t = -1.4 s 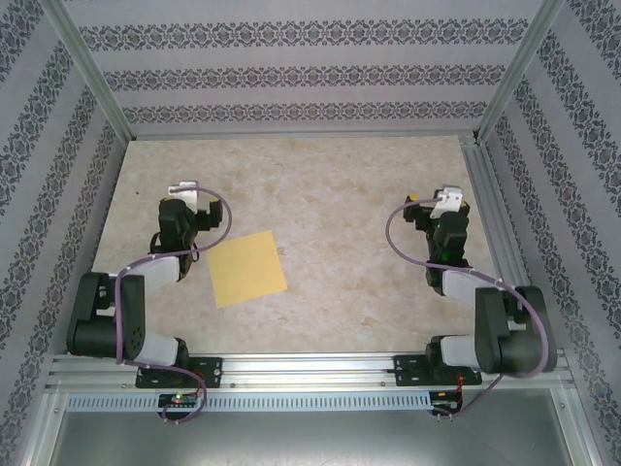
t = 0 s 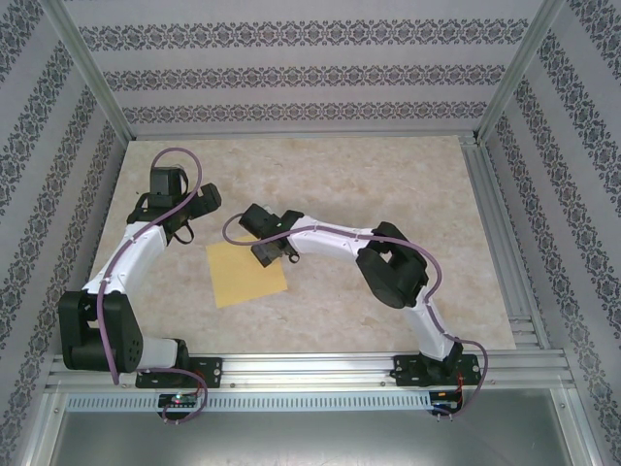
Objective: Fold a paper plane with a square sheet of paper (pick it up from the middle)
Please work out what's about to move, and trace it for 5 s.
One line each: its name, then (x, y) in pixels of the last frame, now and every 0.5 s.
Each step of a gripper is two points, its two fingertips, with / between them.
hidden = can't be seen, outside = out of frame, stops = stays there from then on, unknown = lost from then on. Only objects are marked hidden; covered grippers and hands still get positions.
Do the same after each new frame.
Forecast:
yellow square paper sheet: (244, 267) (246, 267) (303, 263) (303, 263) (303, 263) (303, 263) (299, 263) (291, 251) (285, 233) (286, 239) (290, 242)
robot's left gripper: (181, 209)/(212, 196) (179, 210)/(210, 196) (179, 210)/(210, 196) (181, 212)/(211, 197) (183, 215)/(213, 201) (183, 216)/(213, 201) (183, 216)/(213, 201) (185, 220)/(215, 205) (233, 235)/(250, 226) (276, 247)/(278, 246) (281, 244)/(281, 244)
robot's right gripper: (267, 252)/(294, 233) (274, 259)/(299, 239) (330, 249)/(358, 233) (290, 249)/(320, 236) (288, 267)/(317, 253) (289, 267)/(316, 255) (289, 267)/(315, 256) (285, 256)/(293, 255) (281, 226)/(286, 228) (286, 235)/(291, 237) (288, 243)/(296, 246)

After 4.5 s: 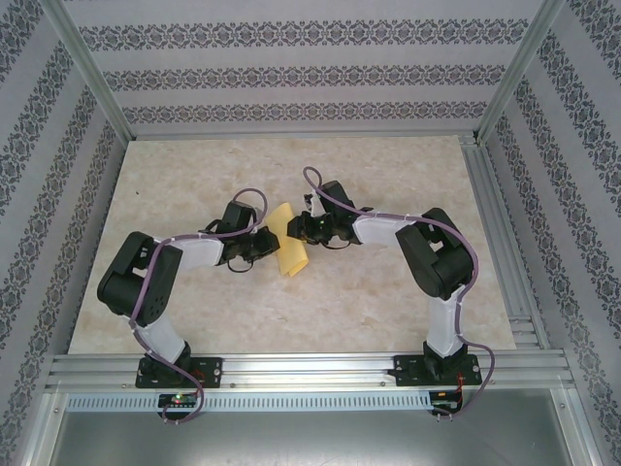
yellow square paper sheet: (286, 239) (290, 242) (294, 246) (298, 248) (300, 248) stops
robot's left gripper: (276, 247)/(278, 246) (281, 244)/(281, 244) (285, 245)/(285, 245) (289, 248)/(289, 248) (291, 247)/(291, 246) (288, 240)/(293, 237) (286, 238)/(291, 235) (283, 236)/(288, 233) (284, 237)/(289, 234) (293, 237)/(296, 236) (294, 242)/(296, 241)
robot's right gripper: (286, 235)/(291, 237) (288, 243)/(296, 246) (296, 245)/(313, 248) (295, 249)/(314, 249) (304, 249)/(317, 249) (309, 251)/(320, 249) stops

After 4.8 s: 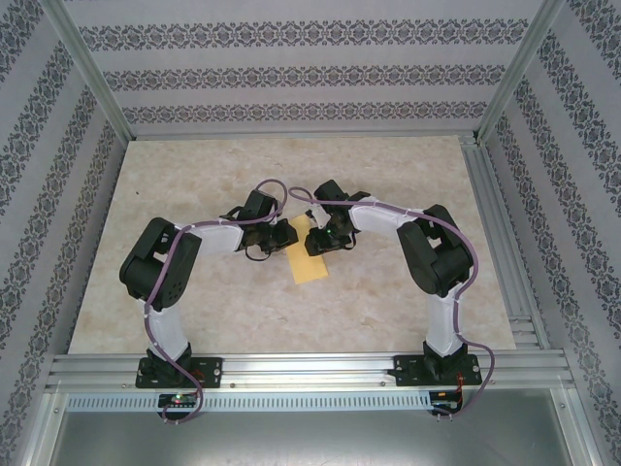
robot's right gripper: (310, 254)/(321, 251) (310, 254)/(321, 251) (310, 254)/(321, 251) (308, 250)/(322, 247) (301, 233)/(305, 233) (307, 246)/(310, 246) (309, 248)/(312, 248) (313, 260)/(316, 260) (317, 270)/(319, 270) (323, 276)/(325, 276) (303, 228)/(305, 228)

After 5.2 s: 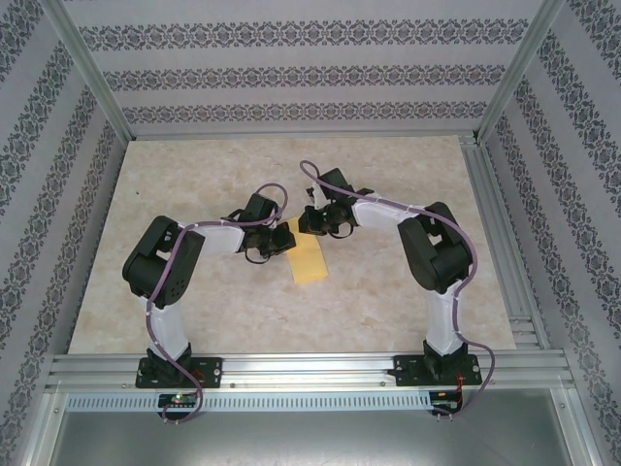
robot's left gripper: (293, 247)/(293, 247) (293, 247)/(294, 247) (293, 247)/(294, 247) (293, 247)/(294, 247) (293, 247)/(294, 247) (293, 247)/(294, 247) (293, 247)/(294, 247) (293, 247)/(294, 247) (294, 247)/(294, 246) (302, 246)/(305, 245) (318, 236)/(320, 235)
robot's right gripper: (299, 230)/(301, 231) (305, 231)/(306, 231) (301, 220)/(303, 221) (302, 220)/(304, 221) (303, 216)/(306, 217) (304, 235)/(306, 235) (310, 243)/(311, 244) (314, 256)/(316, 256) (318, 269)/(320, 269) stops

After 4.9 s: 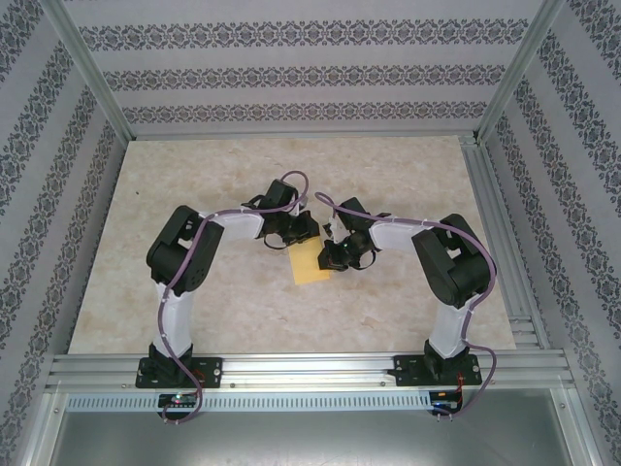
robot's left gripper: (317, 236)/(319, 235) (319, 236)/(320, 235) (319, 236)/(320, 236) (319, 236)/(320, 236) (319, 236)/(320, 236) (319, 236)/(321, 235) (303, 239)/(309, 236) (288, 248)/(295, 245) (280, 250)/(286, 247) (284, 252)/(290, 248) (311, 263)/(319, 260)
robot's right gripper: (319, 270)/(320, 270) (320, 271)/(321, 271) (318, 254)/(320, 254) (317, 248)/(318, 249) (317, 253)/(319, 254) (328, 271)/(330, 271) (317, 265)/(320, 265) (300, 270)/(304, 272) (303, 229)/(307, 230) (302, 229)/(306, 229) (331, 236)/(335, 237)

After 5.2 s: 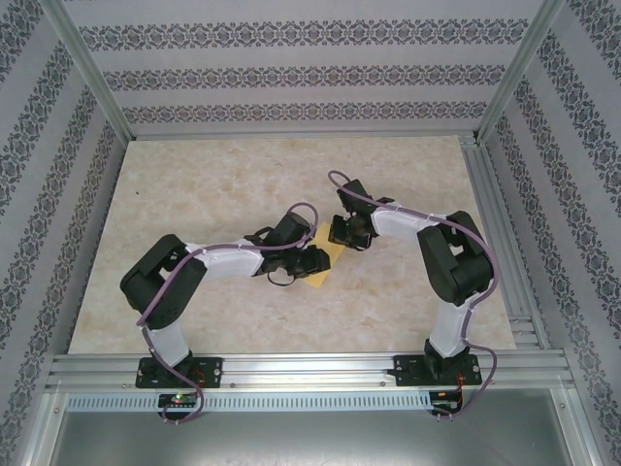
yellow square paper sheet: (320, 254) (320, 255) (319, 255) (320, 255) (320, 255) (321, 254) (321, 254) (321, 254) (316, 256) (308, 260) (303, 262)
robot's left gripper: (322, 269)/(328, 267) (324, 275)/(326, 274) (321, 277)/(324, 276) (321, 278)/(323, 277) (321, 278)/(324, 277) (321, 278)/(323, 277) (320, 277)/(325, 276) (294, 247)/(312, 240) (262, 259)/(283, 247) (255, 264)/(277, 251) (261, 271)/(284, 258)
robot's right gripper: (332, 240)/(337, 242) (330, 247)/(332, 247) (328, 256)/(329, 257) (326, 263)/(327, 263) (330, 256)/(331, 256) (341, 237)/(342, 238) (353, 221)/(355, 222) (338, 238)/(348, 240) (327, 238)/(338, 239) (301, 242)/(311, 240) (308, 238)/(319, 238)

